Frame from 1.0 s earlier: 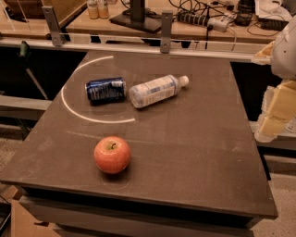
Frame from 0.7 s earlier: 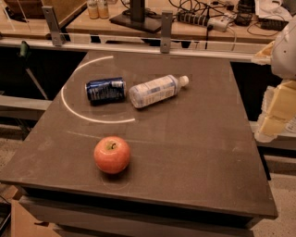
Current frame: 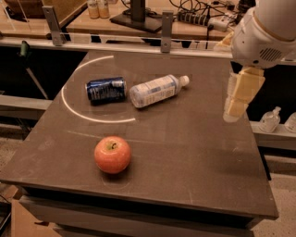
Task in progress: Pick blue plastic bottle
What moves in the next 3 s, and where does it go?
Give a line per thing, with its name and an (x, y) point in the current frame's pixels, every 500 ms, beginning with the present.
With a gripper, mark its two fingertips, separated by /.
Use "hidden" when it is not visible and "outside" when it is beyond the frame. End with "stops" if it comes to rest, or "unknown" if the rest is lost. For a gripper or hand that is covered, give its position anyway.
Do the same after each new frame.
clear plastic bottle with blue and white label: (157, 92) (157, 92) (157, 92) (157, 92) (157, 92) (159, 89) (163, 80)
robot gripper with yellow fingers: (230, 119)/(216, 48) (202, 104)/(188, 47) (179, 95)/(166, 49) (168, 101)/(156, 60) (160, 107)/(148, 74) (157, 99)/(149, 78) (165, 86)/(156, 66)

